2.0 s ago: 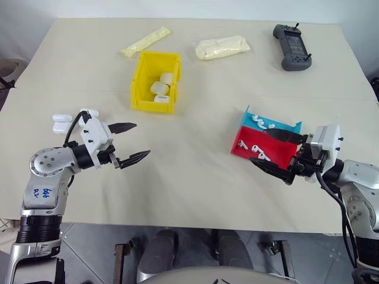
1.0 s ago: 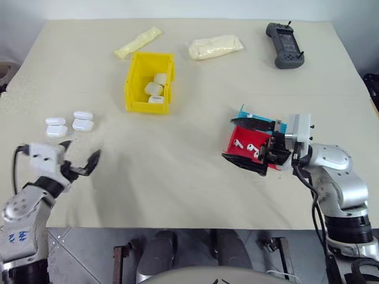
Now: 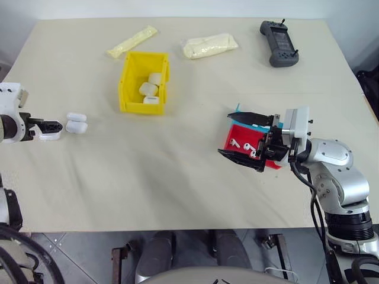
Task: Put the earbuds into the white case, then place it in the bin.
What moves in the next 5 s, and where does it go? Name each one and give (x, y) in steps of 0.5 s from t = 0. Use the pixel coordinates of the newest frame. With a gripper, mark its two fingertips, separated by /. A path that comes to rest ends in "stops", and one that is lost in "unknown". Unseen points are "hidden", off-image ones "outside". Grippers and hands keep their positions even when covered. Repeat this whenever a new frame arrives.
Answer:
white earbud charging case: (50, 130) (50, 130) (51, 130) (51, 129) (55, 105) (144, 132) (218, 154) (227, 159) (223, 158) stops
white earbud: (255, 155) (256, 155) (256, 155) (256, 154) (259, 155) (262, 156) stops
red and blue tray: (258, 138) (258, 138) (258, 138) (258, 138) (261, 139) (265, 140) stops
left gripper: (59, 128)/(63, 127) (60, 130)/(64, 130) (61, 132)/(66, 134) (61, 133)/(65, 135) (54, 106)/(72, 115) (140, 128)/(156, 145) (216, 142)/(226, 171) (225, 146)/(234, 178) (221, 147)/(230, 177) stops
right gripper: (227, 115)/(217, 150) (227, 115)/(217, 150) (227, 116)/(216, 151) (228, 116)/(216, 151) (231, 119)/(221, 154) (262, 124)/(248, 155) (318, 156)/(299, 183) (313, 166)/(297, 188) (281, 158)/(272, 177) (262, 152)/(258, 165) (262, 153)/(259, 163)

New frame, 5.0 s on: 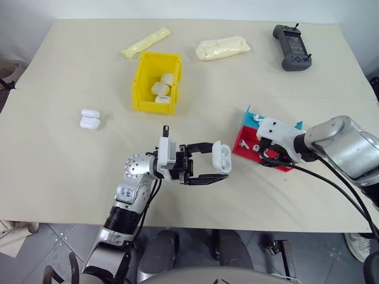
white earbud charging case: (221, 157) (221, 157) (220, 157) (217, 156) (215, 153) (214, 151) (213, 149) (214, 148) (212, 149) (211, 148) (215, 148)
white earbud: (265, 157) hidden (268, 154) (257, 137) (231, 129) (219, 135) (217, 137) (217, 140) (215, 142) (214, 141) (217, 141)
left gripper: (220, 146)/(229, 175) (220, 146)/(229, 175) (219, 146)/(227, 176) (216, 145)/(223, 174) (214, 143)/(222, 171) (213, 142)/(221, 169) (211, 141)/(220, 167) (213, 138)/(222, 165) (210, 140)/(219, 166) (210, 139)/(218, 165) (213, 139)/(222, 165)
right gripper: (262, 153)/(259, 163) (263, 152)/(261, 158) (265, 152)/(263, 158) (255, 133)/(252, 140) (229, 124)/(225, 132) (218, 129)/(214, 138) (216, 130)/(212, 140) (224, 119)/(213, 143) (288, 132)/(269, 160) (313, 132)/(293, 156) (298, 121)/(285, 140)

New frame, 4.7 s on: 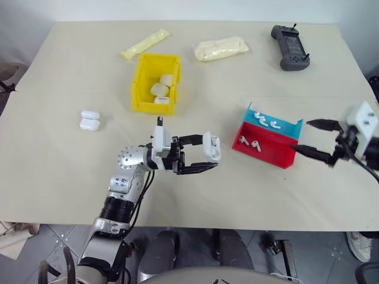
white earbud charging case: (211, 147) (217, 148) (223, 149) (225, 149) (224, 149) (224, 150) (226, 151) (229, 148) (229, 144) stops
white earbud: (214, 141) (220, 142) (225, 142) (227, 143) (227, 143) (226, 143) (229, 144) (232, 142) (232, 137) stops
white earbud: (275, 125) (274, 124) (273, 124) (272, 123) (275, 120) (285, 111) (277, 115) (245, 135) (236, 145) stops
left gripper: (210, 138)/(219, 164) (215, 139)/(224, 165) (220, 140)/(228, 166) (223, 141)/(231, 166) (223, 140)/(230, 165) (222, 141)/(230, 166) (225, 142)/(231, 168) (227, 139)/(234, 165) (228, 136)/(235, 161) stops
right gripper: (306, 122)/(290, 146) (292, 120)/(281, 137) (280, 118)/(273, 130) (273, 119)/(268, 128) (275, 116)/(271, 123) (284, 108)/(281, 115) (276, 112)/(273, 119) (245, 133)/(242, 139) (236, 142)/(232, 148) stops

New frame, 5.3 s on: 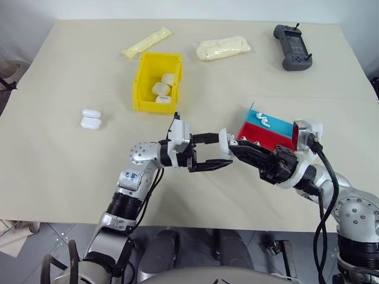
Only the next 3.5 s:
white earbud charging case: (227, 144) (221, 148) (216, 151) (217, 153) (217, 151) (194, 126) (172, 101) (157, 86)
left gripper: (226, 138)/(233, 162) (221, 139)/(226, 162) (215, 140)/(218, 163) (217, 142)/(219, 166) (216, 140)/(218, 164) (193, 117)/(199, 131) (169, 93)/(180, 97) (147, 73)/(166, 88)
right gripper: (232, 140)/(229, 147) (231, 146)/(229, 151) (231, 152)/(229, 155) (230, 152)/(229, 155) (242, 156)/(240, 159) (255, 147)/(247, 158) (269, 137)/(253, 157) (276, 132)/(255, 157)

